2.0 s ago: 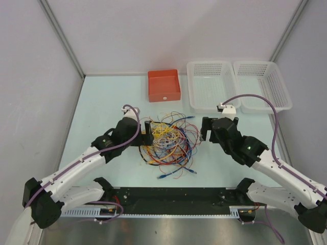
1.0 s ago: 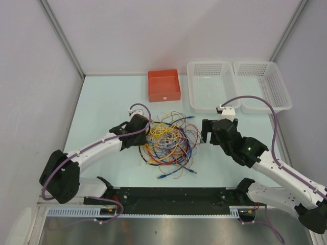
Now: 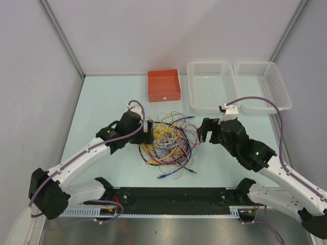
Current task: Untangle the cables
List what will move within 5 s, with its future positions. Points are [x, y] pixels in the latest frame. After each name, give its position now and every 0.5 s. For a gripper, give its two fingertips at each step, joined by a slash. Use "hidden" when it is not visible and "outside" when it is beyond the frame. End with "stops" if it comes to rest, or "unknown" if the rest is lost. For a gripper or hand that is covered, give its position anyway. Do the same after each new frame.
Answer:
thin yellow wire: [161, 132] [161, 132] [161, 130] [162, 121] [168, 104] [169, 102] [178, 96] [204, 57] [217, 67] [247, 57] [252, 77]
thin yellow wire: [165, 131] [165, 131] [165, 130] [166, 127] [170, 124] [169, 127] [168, 130] stops
thin yellow wire: [162, 133] [162, 133] [163, 132] [164, 129] [167, 127] [166, 130] [165, 133] stops
looped bright yellow wire: [160, 131] [160, 131] [160, 130] [163, 125] [167, 123] [166, 127] [165, 130] stops
robot's left gripper: [136, 137]/[153, 138] [137, 147]/[152, 147] [148, 140]/[148, 140] [156, 99]/[156, 99] [170, 83]/[170, 83] [174, 85]/[174, 85] [173, 86]/[173, 86] [141, 95]/[161, 96] [140, 118]/[159, 119] [141, 134]/[159, 134] [144, 140]/[161, 140]
robot's right gripper: [198, 130]/[216, 128] [196, 131]/[215, 130] [197, 131]/[215, 130] [195, 125]/[212, 123] [184, 115]/[198, 109] [164, 119]/[176, 112] [165, 109]/[165, 109] [202, 72]/[202, 72] [223, 55]/[223, 55] [249, 50]/[249, 50] [264, 57]/[268, 62]

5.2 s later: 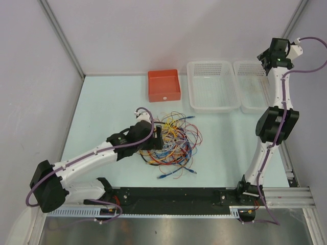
thin yellow wire: [168, 130] [168, 130] [168, 130] [167, 127] [163, 118] [161, 106] [163, 110] [164, 111] [183, 105] [208, 97] [225, 89]
looped bright yellow wire: [165, 130] [165, 130] [165, 130] [164, 127] [161, 114] [158, 99] [158, 104] [157, 105] [161, 119] [167, 134] [167, 134]
robot's left gripper: [145, 142]/[163, 142] [147, 137]/[165, 137] [147, 137]/[163, 135] [163, 134]/[163, 134] [152, 91]/[152, 91] [155, 91]/[155, 91] [157, 94]/[157, 94] [159, 95]/[159, 95] [142, 99]/[157, 100] [141, 108]/[158, 109] [146, 124]/[161, 124]
robot's right gripper: [264, 60]/[273, 73] [220, 63]/[232, 74] [178, 117]/[194, 117] [190, 122]/[206, 122] [191, 121]/[206, 121] [181, 119]/[195, 115] [162, 124]/[174, 116] [160, 115]/[164, 112] [189, 102]/[189, 102] [211, 92]/[211, 92] [242, 59]/[242, 59]

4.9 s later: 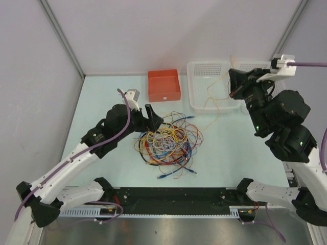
thin yellow wire: [219, 92] [246, 77] [258, 73] [259, 87] [255, 96] stops
thin yellow wire: [166, 134] [166, 134] [166, 134] [166, 134] [166, 134] [164, 133] [160, 131] [155, 129] [130, 109] [145, 110] [146, 108]
looped bright yellow wire: [167, 134] [167, 134] [167, 134] [167, 134] [167, 134] [163, 133] [158, 131] [151, 127] [121, 96] [141, 101] [141, 100]
robot's left gripper: [147, 119]/[162, 119] [144, 131]/[158, 130] [146, 136]/[161, 135] [149, 137]/[164, 136] [148, 137]/[163, 136] [143, 137]/[158, 135] [148, 141]/[156, 139] [145, 121]/[145, 121] [128, 96]/[128, 96] [143, 103]/[143, 103] [145, 104]/[145, 104]
robot's right gripper: [230, 69]/[230, 69] [255, 44]/[255, 44] [293, 24]/[293, 24] [268, 45]/[277, 57] [232, 50]/[244, 63] [179, 112]/[195, 113] [189, 129]/[205, 129] [186, 132]/[203, 130] [180, 130]/[196, 125] [154, 128]/[167, 119] [138, 132]/[149, 123]

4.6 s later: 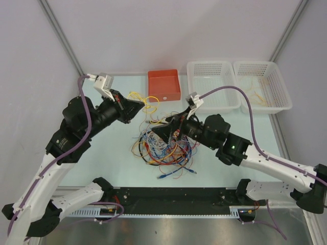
thin yellow wire: [147, 110] [146, 108] [145, 107] [169, 98] [217, 82] [220, 80] [231, 76] [249, 64] [258, 65] [254, 92] hidden
looped bright yellow wire: [143, 102] [141, 100] [139, 99] [134, 112] [126, 139] [123, 149] stops
robot's left gripper: [144, 103]/[144, 103] [145, 104]/[145, 104] [142, 104]/[142, 104] [128, 101]/[128, 101] [126, 110]/[129, 110] [125, 117]/[143, 114] [134, 124]/[150, 122] [138, 136]/[152, 134] [141, 144]/[155, 142] [143, 146]/[156, 144] [138, 141]/[151, 138]
robot's right gripper: [153, 128]/[165, 119] [137, 132]/[148, 123] [131, 127]/[140, 121] [149, 112]/[149, 112] [233, 54]/[233, 54] [225, 50]/[225, 50] [239, 41]/[239, 41] [275, 23]/[275, 23] [288, 25]/[288, 25] [271, 36]/[282, 52] [201, 65]/[216, 73]

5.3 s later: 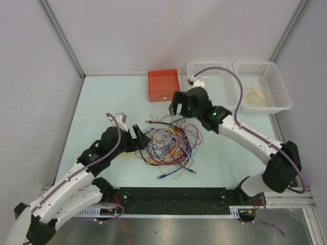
thin blue wire: [171, 144] [171, 144] [171, 143] [174, 116] [196, 99] [228, 68] [207, 77] [203, 92] stops
robot's left gripper: [135, 141]/[149, 139] [134, 142]/[148, 140] [134, 142]/[148, 140] [139, 132]/[152, 132] [145, 128]/[157, 130] [143, 134]/[155, 135] [140, 137]/[152, 139] [142, 139]/[155, 140] [143, 142]/[156, 142] [142, 146]/[155, 146] [145, 148]/[158, 148]
robot's right gripper: [170, 107]/[187, 108] [180, 140]/[195, 137] [183, 135]/[183, 135] [189, 106]/[189, 106] [205, 79]/[205, 79] [232, 56]/[232, 56] [219, 62]/[219, 62] [194, 75]/[210, 79] [184, 140]/[197, 138] [181, 155]/[192, 152] [185, 170]/[195, 167]

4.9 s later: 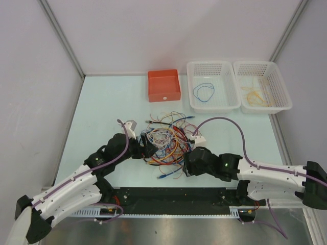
thick blue ethernet cable: [173, 158] [173, 156] [177, 145] [185, 120] [199, 98] [193, 100] [179, 109] [169, 118] [167, 116] [164, 105] [156, 102]
robot's left gripper: [144, 148]/[157, 148] [145, 149]/[158, 150] [144, 148]/[157, 148] [142, 146]/[155, 146] [141, 145]/[155, 145] [145, 138]/[158, 139] [160, 112]/[173, 119] [158, 100]/[172, 106] [162, 99]/[162, 99] [156, 90]/[156, 90] [143, 102]/[143, 102]
robot's right gripper: [184, 169]/[194, 166] [190, 170]/[192, 169] [190, 143]/[190, 143] [207, 108]/[207, 108] [238, 79]/[238, 79] [218, 75]/[218, 75] [191, 95]/[191, 94] [183, 106]/[183, 106] [186, 110]/[199, 107] [184, 145]/[197, 139] [179, 155]/[191, 149]

